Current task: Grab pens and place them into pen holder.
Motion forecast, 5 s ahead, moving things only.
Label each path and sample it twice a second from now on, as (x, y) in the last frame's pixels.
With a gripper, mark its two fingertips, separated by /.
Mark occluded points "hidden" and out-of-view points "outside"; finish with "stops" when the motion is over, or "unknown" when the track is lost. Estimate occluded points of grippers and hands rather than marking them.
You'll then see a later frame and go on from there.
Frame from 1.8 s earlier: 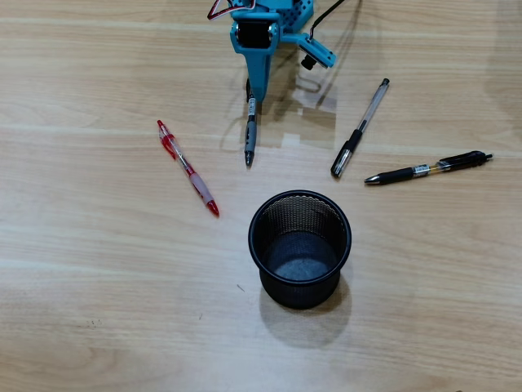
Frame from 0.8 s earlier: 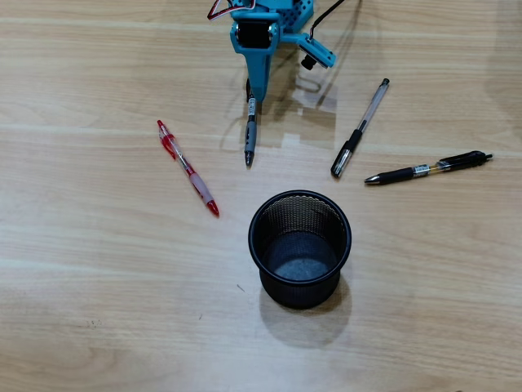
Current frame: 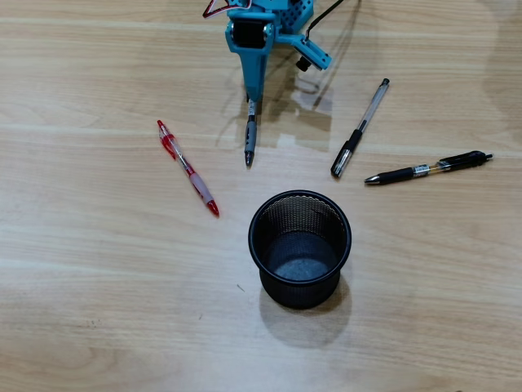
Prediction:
red pen: (188, 168) (188, 168) (188, 168) (188, 168) (188, 168) (188, 168) (188, 168) (185, 154) (182, 138) (197, 93) (276, 94)
blue robot gripper: (254, 102)/(256, 99) (253, 99)/(255, 97) (231, 77)/(234, 77) (211, 60)/(216, 61) (187, 81)/(205, 75) (159, 144)/(200, 122) (159, 180)/(197, 156) (164, 164)/(192, 147) (169, 145)/(188, 135) (189, 100)/(206, 95) (264, 105)/(285, 101)

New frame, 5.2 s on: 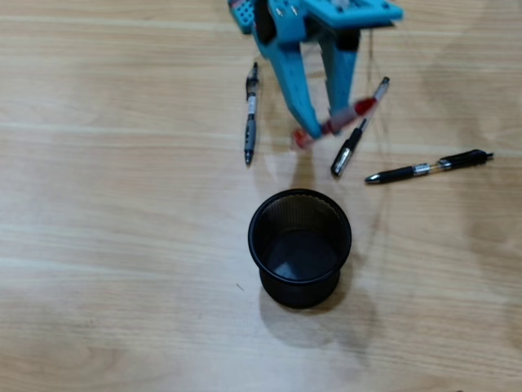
red pen: (332, 124) (336, 223) (307, 259) (298, 261) stops
blue robot gripper: (316, 137)/(338, 132) (325, 232)/(345, 228) (296, 263)/(330, 256) (277, 207)/(309, 203) (268, 84)/(277, 84) (256, 48)/(265, 48) (250, 91)/(260, 91) (250, 88)/(263, 88) (215, 93)/(266, 94) (230, 110)/(268, 108) (252, 113)/(269, 112)

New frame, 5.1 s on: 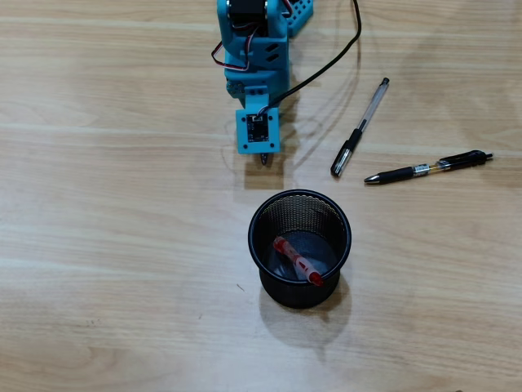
grey-grip pen: (263, 114) (249, 62) (239, 7) (264, 67) (286, 171) (302, 253) (292, 249) (283, 244) stops
blue robot gripper: (256, 113)/(269, 112) (241, 61)/(258, 60) (228, 8)/(251, 6) (251, 88)/(277, 87) (264, 175)/(299, 171) (275, 245)/(317, 239) outside outside outside outside (402, 59)/(414, 60)

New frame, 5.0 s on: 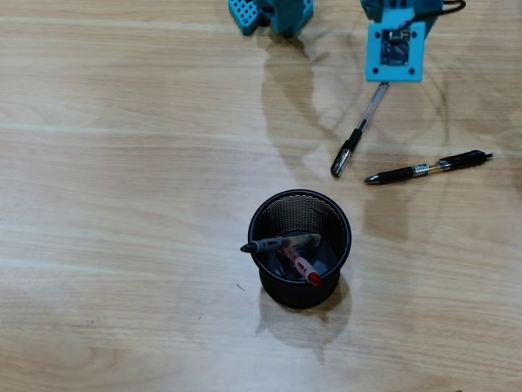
clear pen with black cap: (360, 128) (360, 128) (360, 128) (360, 128) (360, 128) (352, 120) (343, 113) (321, 79) (305, 16) (296, 72) (289, 159)
blue robot gripper: (402, 59)/(414, 60) (355, 72)/(396, 83) (332, 92)/(388, 107) (337, 112)/(383, 124) (340, 125)/(377, 137) (338, 118)/(364, 126) (335, 111)/(351, 115) (314, 88)/(331, 89) (294, 26)/(317, 23) (285, 75)/(314, 71) (277, 154)/(314, 149)

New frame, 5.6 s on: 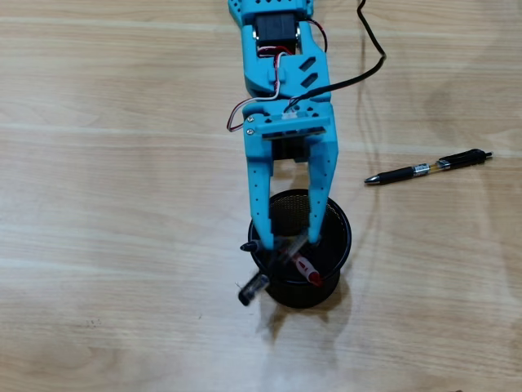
black retractable pen: (429, 168) (429, 168) (429, 168) (429, 168) (429, 168) (429, 168) (429, 168) (429, 169) (429, 171) (428, 171) (416, 163)
blue robot gripper: (268, 249)/(313, 243) (314, 193)/(327, 193) (380, 132)/(389, 132) (417, 119)/(427, 119) (429, 128)/(440, 132) (425, 131)/(446, 146) (399, 143)/(433, 171) (400, 162)/(427, 186) (410, 168)/(425, 186) (414, 171)/(425, 185) (405, 167)/(416, 178)

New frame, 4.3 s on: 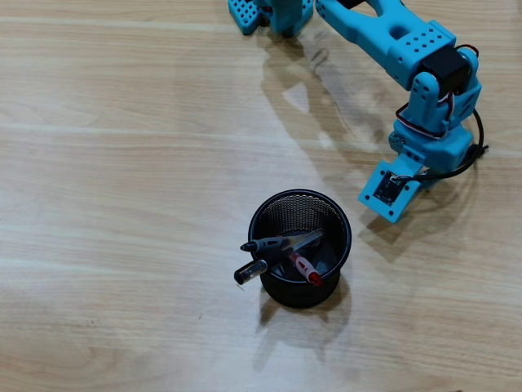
black retractable pen: (429, 171) (426, 170) (401, 152) (309, 83) (310, 117) (313, 174) (312, 211) stops
blue robot gripper: (414, 170)/(425, 185) (414, 173)/(424, 185) (391, 158)/(405, 167) (300, 102)/(323, 100) (301, 124)/(328, 122) (304, 175)/(329, 172) (301, 209)/(325, 207) (290, 212)/(325, 206) (268, 128)/(277, 132) (263, 119)/(268, 119) (257, 109)/(260, 106)

